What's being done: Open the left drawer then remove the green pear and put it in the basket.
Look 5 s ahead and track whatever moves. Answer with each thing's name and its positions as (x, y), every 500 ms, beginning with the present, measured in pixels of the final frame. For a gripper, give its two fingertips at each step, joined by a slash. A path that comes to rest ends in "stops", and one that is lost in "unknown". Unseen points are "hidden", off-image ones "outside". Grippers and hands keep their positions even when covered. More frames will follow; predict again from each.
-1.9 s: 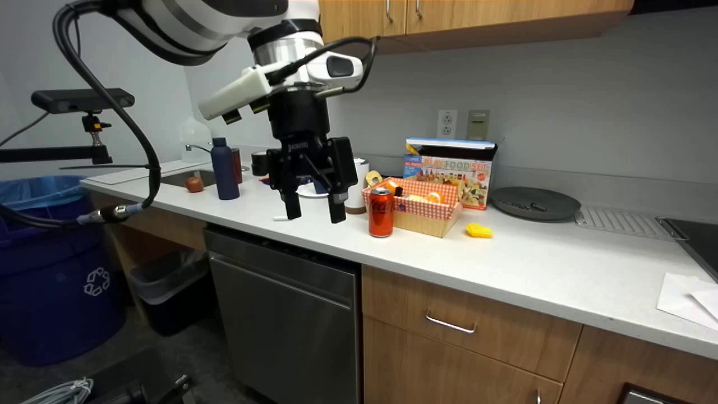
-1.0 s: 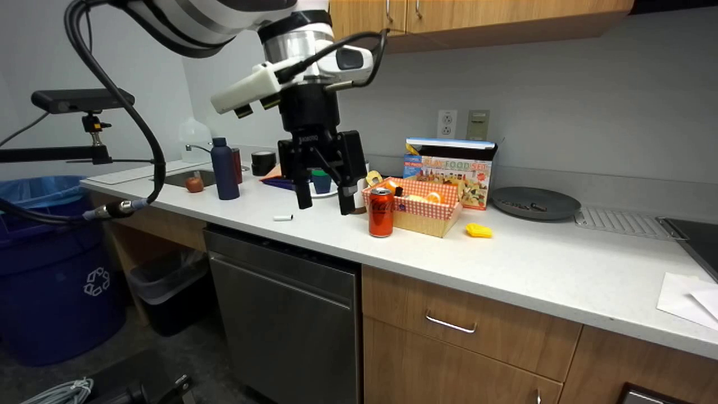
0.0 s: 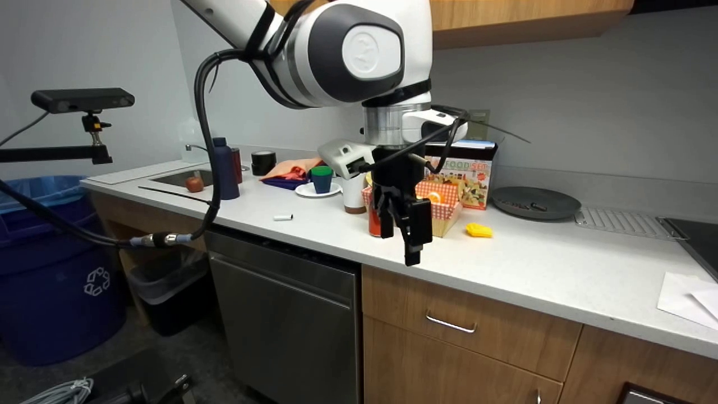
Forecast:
wooden drawer with white interior: (464, 321) (464, 321) (464, 321) (464, 321) (464, 321) (464, 321) (464, 321) (464, 321) (464, 321) (462, 328) (453, 342)
gripper: (413, 263)/(389, 239) (413, 264)/(390, 239) (426, 314)/(411, 277) (440, 334)/(430, 293) (445, 334)/(437, 293) (460, 349)/(461, 307) (450, 369)/(453, 326) (452, 362)/(457, 322) (453, 374)/(460, 334) (451, 388)/(459, 347) outside/(447, 383)

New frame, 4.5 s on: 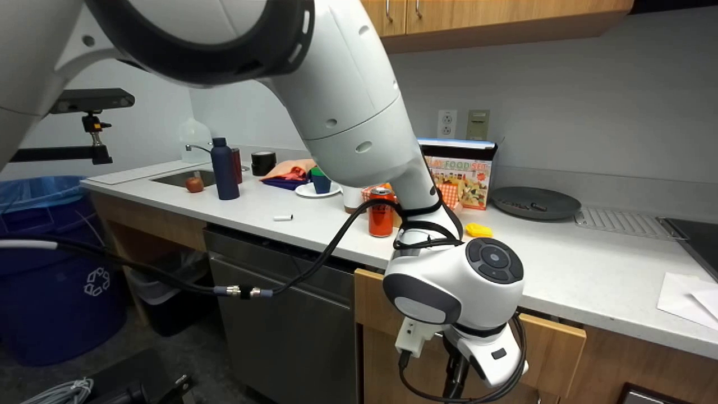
wooden drawer with white interior: (462, 329) (453, 343) (439, 353) stops
gripper: (450, 390)/(458, 348) outside/(446, 386) outside outside/(450, 383) (452, 373)/(443, 310) (457, 315)/(432, 268) (449, 268)/(419, 230) (449, 273)/(420, 234) (424, 289)/(396, 255) (429, 312)/(398, 281) (433, 315)/(402, 285)

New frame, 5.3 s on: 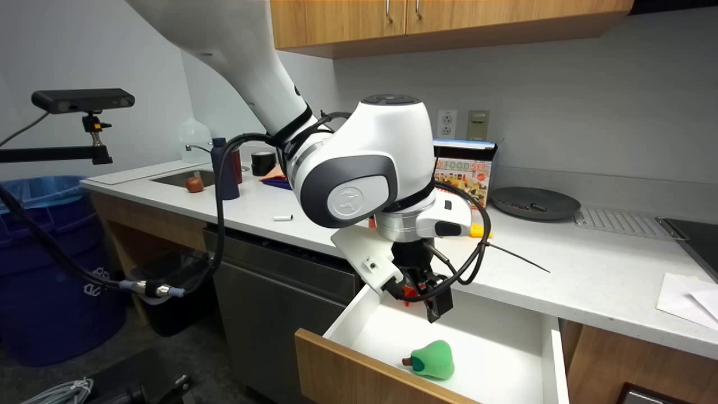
green plush pear: (432, 360) (432, 360) (439, 359) (446, 357) (453, 356) (475, 307) (445, 225) (426, 178) (425, 176) (425, 196) (425, 200)
gripper: (433, 317)/(402, 286) (432, 339)/(402, 307) (450, 357)/(420, 324) (449, 375)/(423, 345) (463, 362)/(452, 350) (486, 313)/(477, 307) (456, 225)/(448, 222) (432, 171)/(425, 169) (436, 171)/(428, 168) (446, 178)/(422, 167) (448, 185)/(420, 172)

